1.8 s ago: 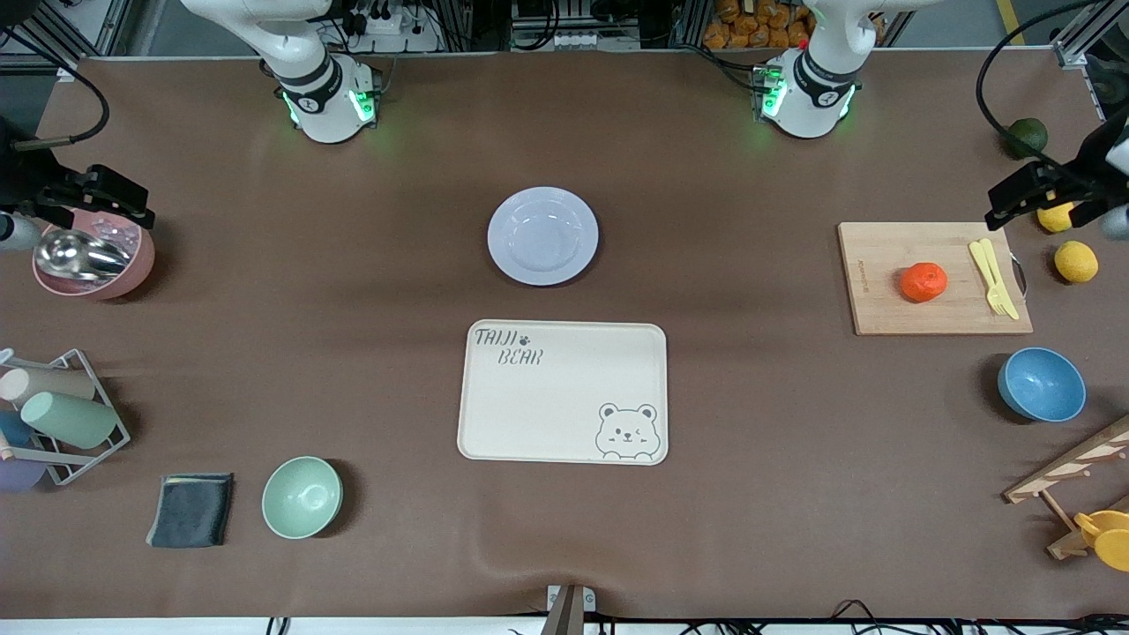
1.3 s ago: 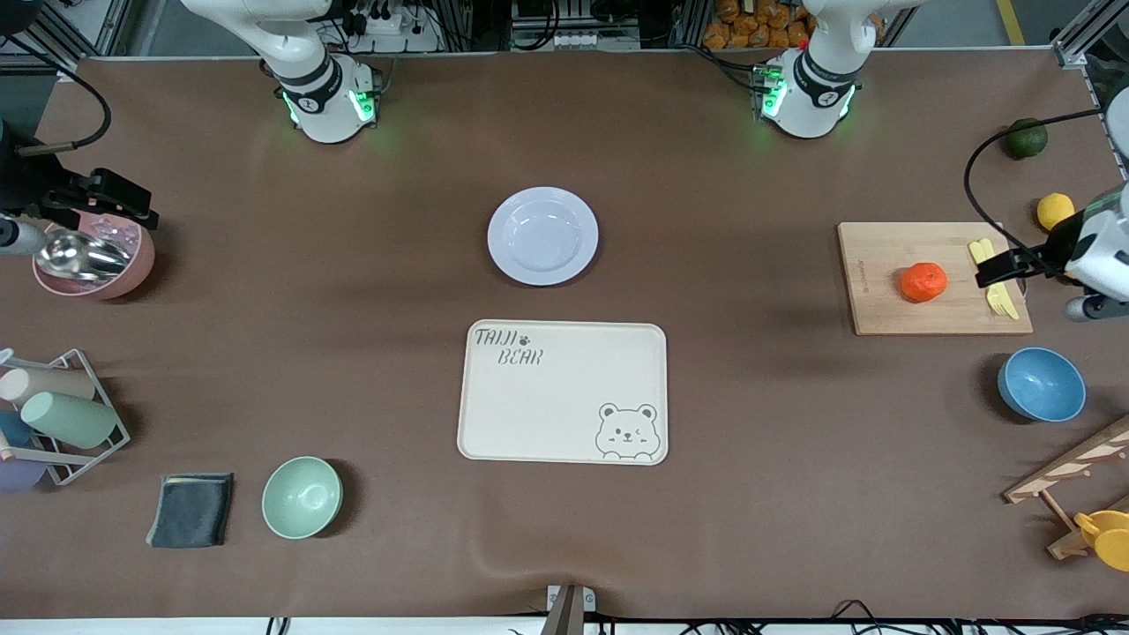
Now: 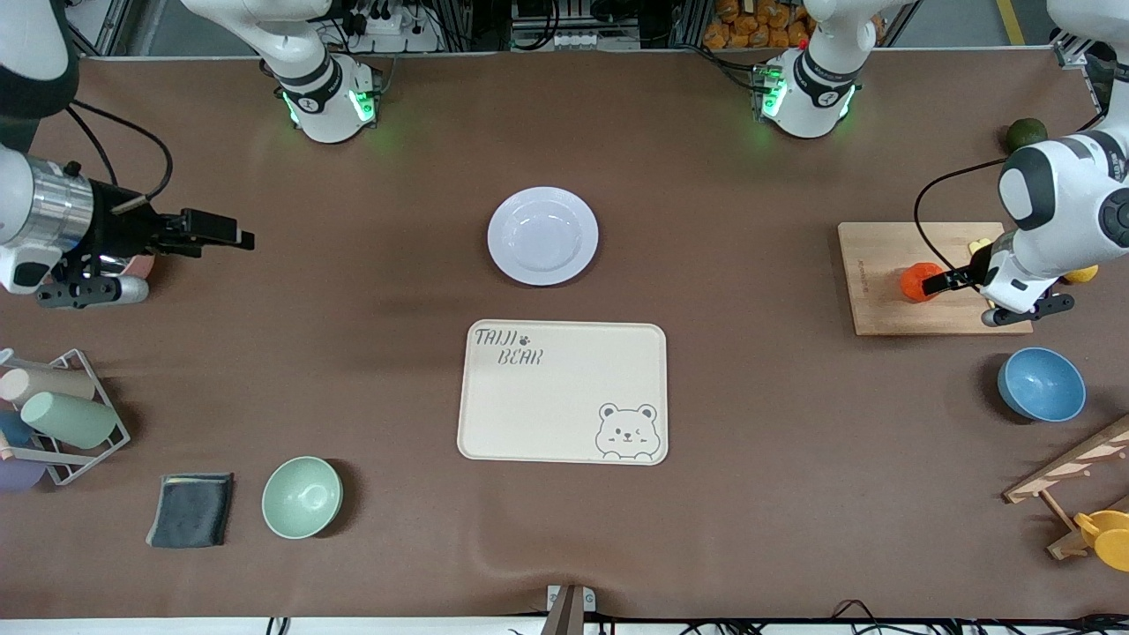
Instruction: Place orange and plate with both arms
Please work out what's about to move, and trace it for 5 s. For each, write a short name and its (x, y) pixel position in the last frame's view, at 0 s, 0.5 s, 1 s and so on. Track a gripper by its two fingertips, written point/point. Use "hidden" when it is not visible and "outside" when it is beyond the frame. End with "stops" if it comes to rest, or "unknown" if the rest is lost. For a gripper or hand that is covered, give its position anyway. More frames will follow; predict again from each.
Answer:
orange: (923, 282) (923, 282) (923, 282) (923, 282) (923, 282) (923, 282) (834, 280) (740, 278) (636, 253) (551, 225) (536, 241)
robot's left gripper: (928, 291)/(974, 279) (923, 291)/(967, 280) (917, 289)/(961, 279) (910, 284)/(953, 274) (901, 281)/(944, 271) (902, 282)/(934, 276) (903, 299)/(938, 295) (766, 311)/(803, 303) (594, 233)/(627, 217) (538, 223)/(565, 205) (525, 243)/(550, 225)
robot's right gripper: (203, 250)/(253, 242) (204, 266)/(245, 260) (248, 272)/(281, 264) (300, 266)/(334, 254) (305, 264)/(339, 255) (321, 258)/(354, 248) (332, 257)/(362, 244) (346, 253)/(373, 241) (352, 253)/(376, 239) (360, 251)/(381, 237) (372, 248)/(391, 236)

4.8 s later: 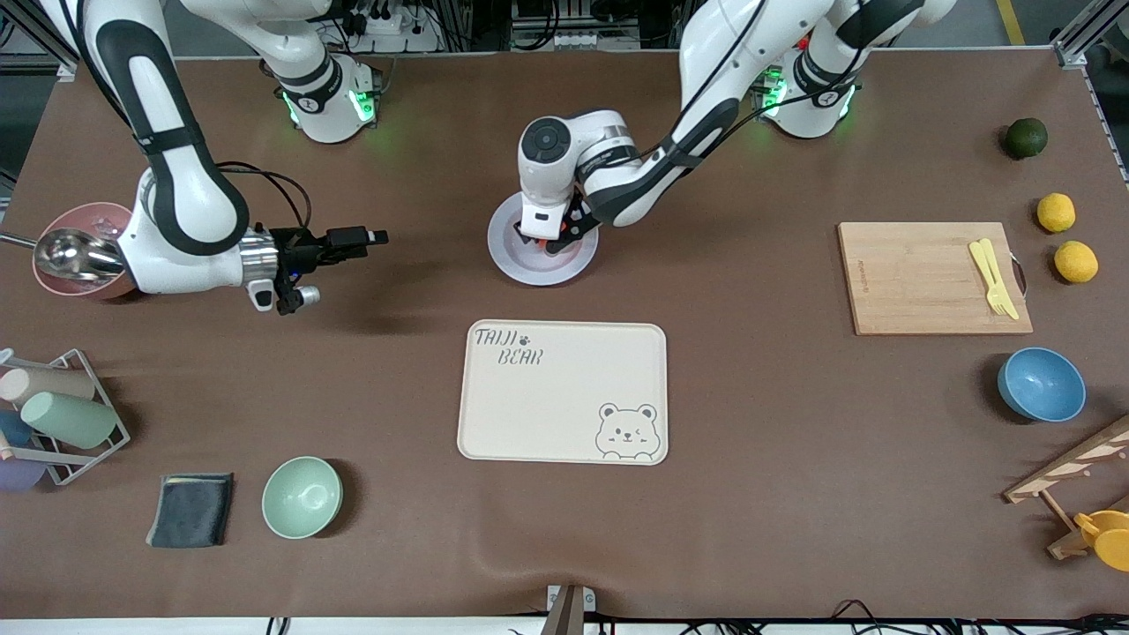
robot's left gripper: (535, 236)/(560, 219) (521, 246)/(549, 225) (515, 267)/(550, 237) (586, 278)/(632, 244) (789, 357)/(845, 324) (938, 322)/(1007, 307) (1016, 269)/(1090, 257) (989, 260)/(1061, 247) (980, 255)/(1052, 241) stops
robot's right gripper: (367, 249)/(387, 237) (386, 242)/(403, 231) (414, 233)/(432, 222) (433, 233)/(453, 221) (453, 231)/(475, 219) (464, 232)/(484, 220) (488, 225)/(509, 213) (493, 227)/(513, 215) (507, 227)/(517, 220) stops

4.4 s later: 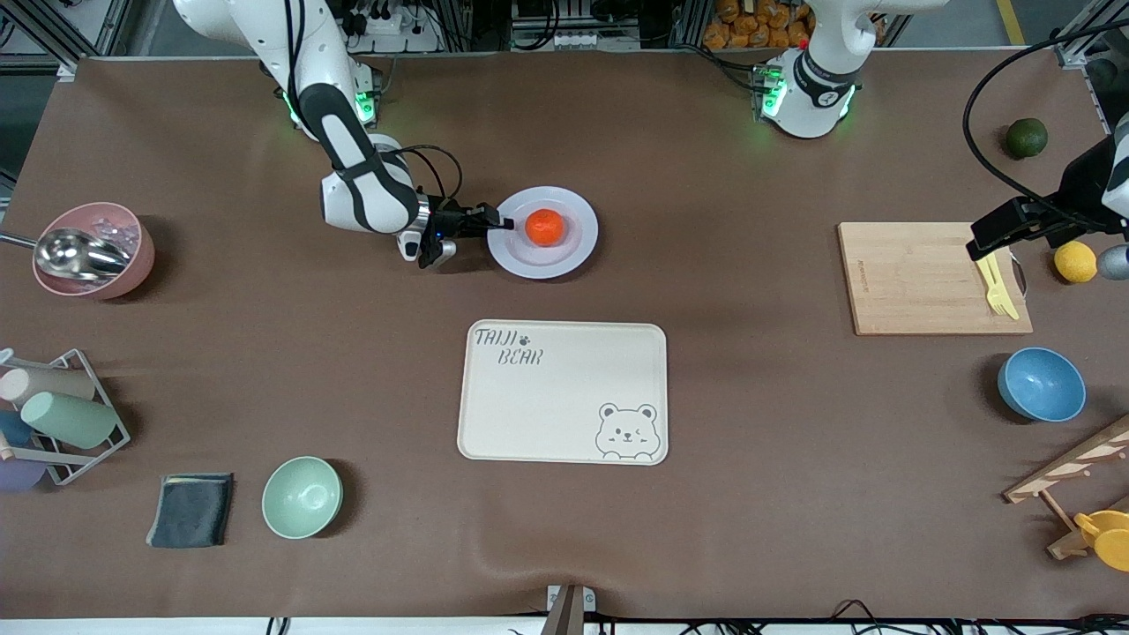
orange: (545, 228) (549, 230) (554, 233) (559, 240) (564, 268) (566, 310) (569, 344) (572, 359) (566, 372) stops
white round plate: (542, 233) (545, 237) (548, 240) (551, 248) (557, 277) (559, 318) (562, 352) (565, 368) (559, 380) stops
robot's right gripper: (512, 225)/(514, 224) (512, 225)/(514, 224) (515, 226)/(517, 225) (522, 234)/(524, 233) (530, 261)/(531, 260) (536, 302)/(538, 302) (533, 329)/(535, 329) (537, 342)/(539, 343) (533, 358)/(535, 359) stops

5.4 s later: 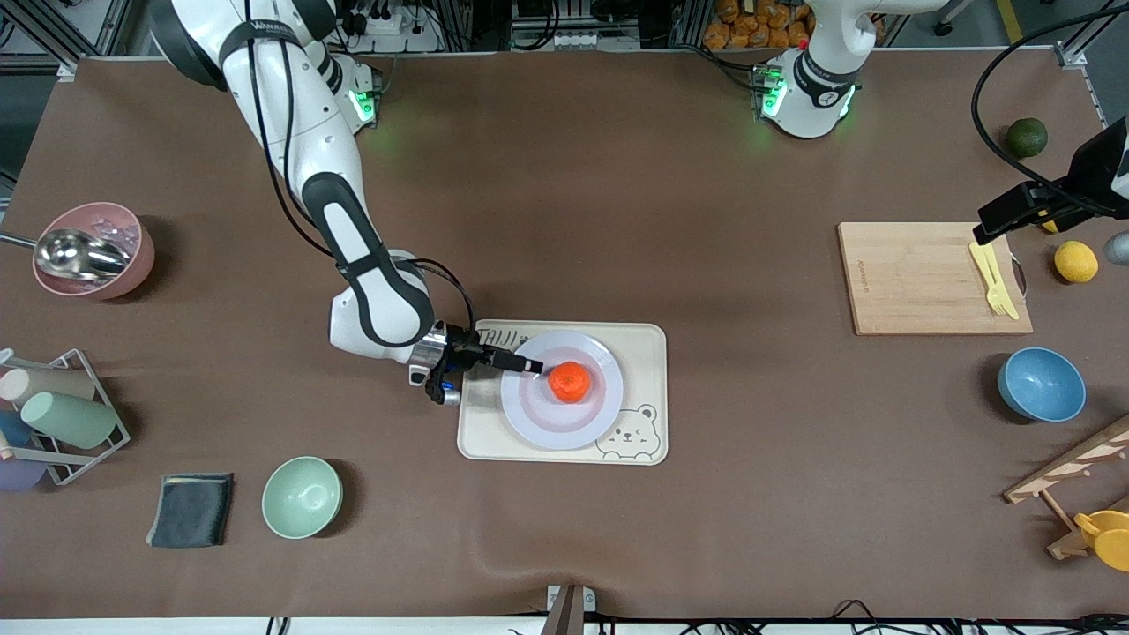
robot's left gripper: (981, 238)/(1054, 225) (970, 241)/(1043, 229) (967, 241)/(1040, 229) (972, 241)/(1045, 229) (983, 241)/(1057, 228) (987, 244)/(1061, 231) (982, 238)/(1055, 226) (785, 323)/(847, 319) (554, 384)/(608, 395) (551, 396)/(605, 406) (644, 405)/(707, 410)
robot's right gripper: (526, 362)/(543, 368) (518, 360)/(538, 364) (493, 345)/(510, 349) (493, 312)/(518, 311) (357, 315)/(388, 302) (172, 269)/(226, 254) (102, 230)/(167, 236) (69, 222)/(135, 231) (49, 222)/(120, 229) stops

